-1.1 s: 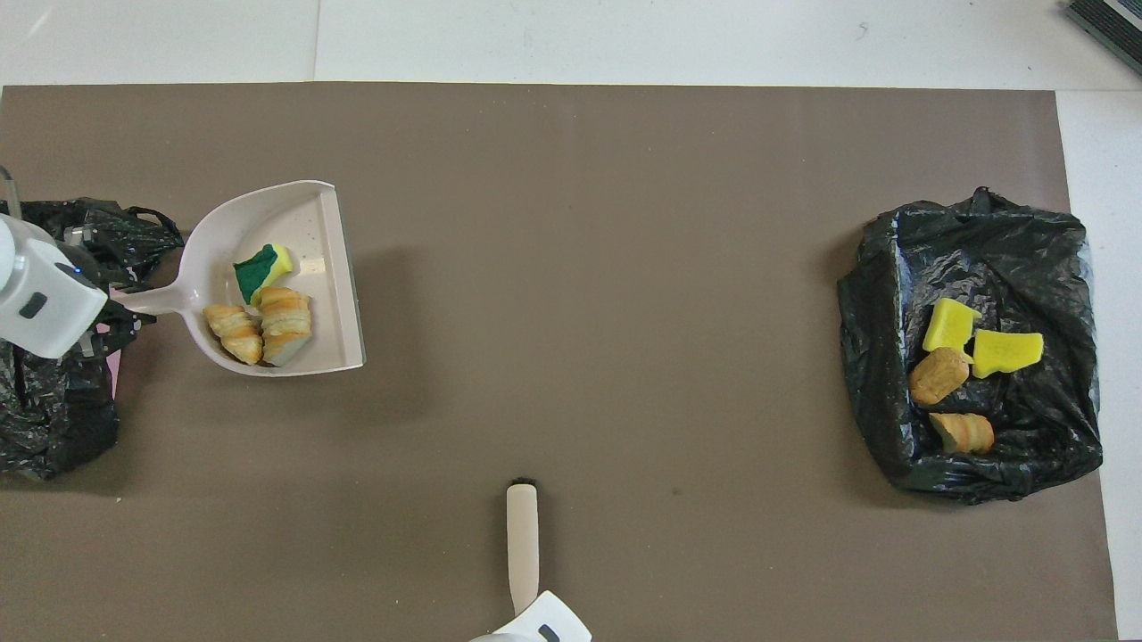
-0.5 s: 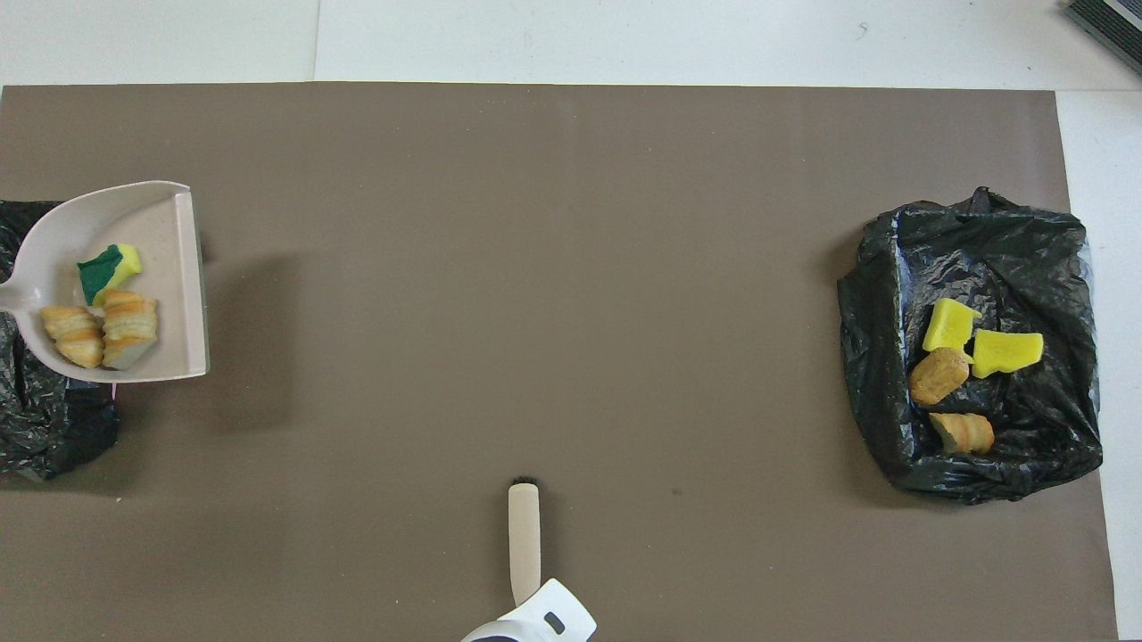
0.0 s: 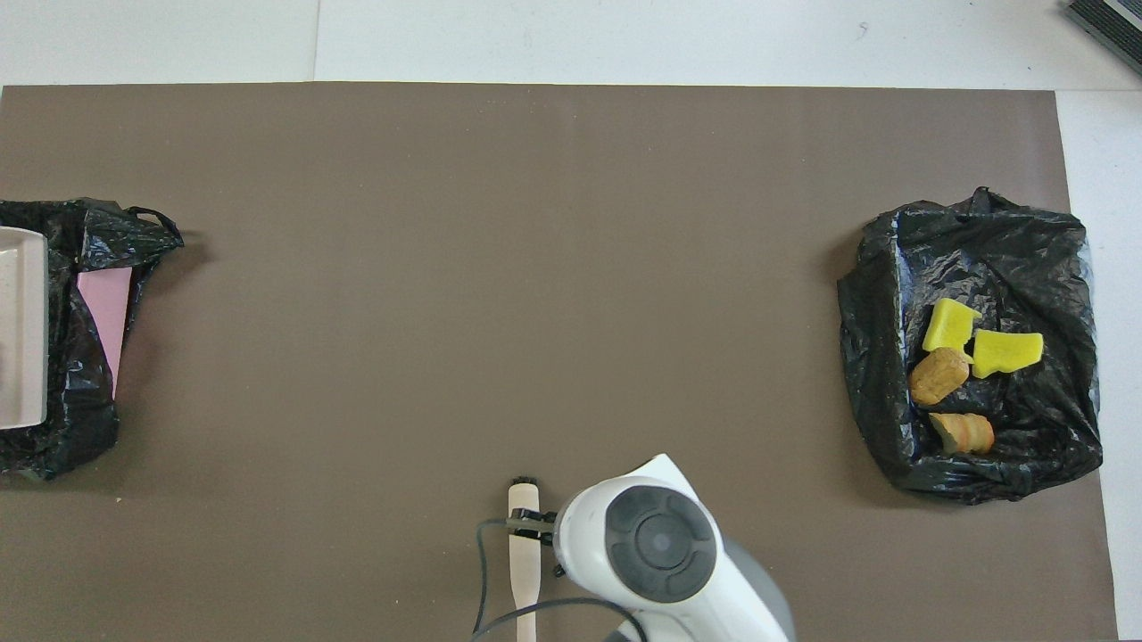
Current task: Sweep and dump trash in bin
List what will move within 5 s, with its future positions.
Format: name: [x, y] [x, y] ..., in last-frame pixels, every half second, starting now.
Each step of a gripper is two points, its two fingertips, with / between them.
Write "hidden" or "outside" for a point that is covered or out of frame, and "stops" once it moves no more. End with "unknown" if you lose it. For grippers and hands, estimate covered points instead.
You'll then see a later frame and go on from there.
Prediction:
beige dustpan: [4, 328] hidden hidden hidden [24, 319] [115, 255] [269, 256] [407, 263] [488, 270] [513, 278] [517, 285]
robot's left gripper: outside outside outside outside outside outside [214, 351]/[189, 340] [412, 349]/[389, 346] [499, 354]/[477, 354] [532, 360]/[498, 363] [466, 299]/[399, 313]
robot's right gripper: [604, 543]/[534, 528] [761, 416]/[686, 398] [947, 355]/[873, 330] [983, 360]/[919, 330] [980, 365]/[926, 336] [970, 367]/[919, 335] [959, 370]/[914, 333] [941, 366]/[916, 344] [945, 364]/[922, 345] [1049, 357]/[974, 321] [1134, 353]/[1027, 326]

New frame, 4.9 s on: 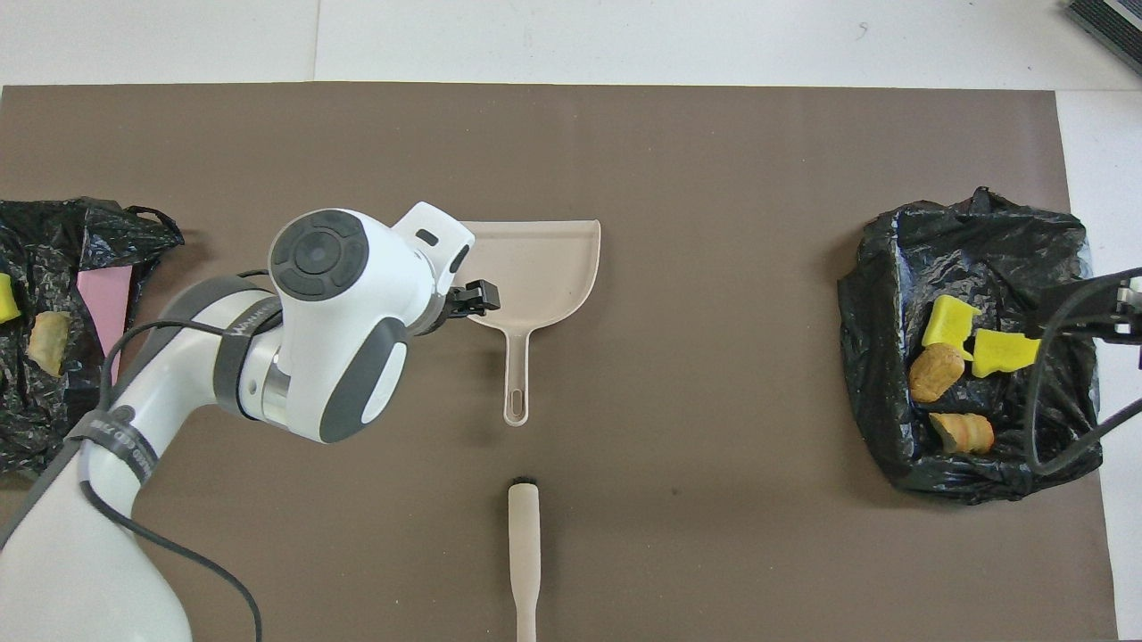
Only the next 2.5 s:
robot's left gripper: [480, 307]/[413, 320] [359, 261]/[290, 270] [232, 258]/[155, 258] [170, 260]/[80, 258] [140, 282]/[43, 278] [132, 299]/[32, 295]
robot's right gripper: [1139, 357]/[1034, 328] [1106, 327]/[997, 307] [1090, 335]/[979, 319] [1089, 334]/[978, 319] [1105, 334]/[995, 316] [1108, 334]/[998, 318]

